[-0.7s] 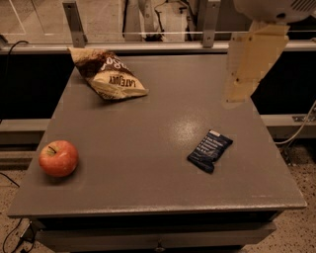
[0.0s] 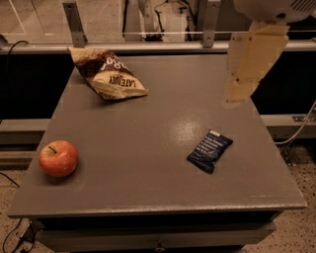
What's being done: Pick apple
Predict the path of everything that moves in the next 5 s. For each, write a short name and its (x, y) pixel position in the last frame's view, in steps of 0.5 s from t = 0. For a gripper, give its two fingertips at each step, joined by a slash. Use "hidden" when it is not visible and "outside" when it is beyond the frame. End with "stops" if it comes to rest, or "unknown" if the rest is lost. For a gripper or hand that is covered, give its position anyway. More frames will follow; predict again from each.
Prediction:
red apple: (59, 159) (59, 159) (59, 159) (59, 159) (59, 159) (59, 159) (59, 159) (59, 159) (58, 160) (56, 160) (51, 155)
robot gripper: (232, 105)/(220, 0) (190, 141)/(149, 30) (160, 162)/(111, 57) (136, 176)/(90, 84) (112, 190)/(69, 111) (96, 191)/(60, 116) (80, 193)/(50, 120) (68, 194)/(43, 128) (61, 188)/(43, 139) (56, 181)/(41, 144) (52, 176)/(36, 138)

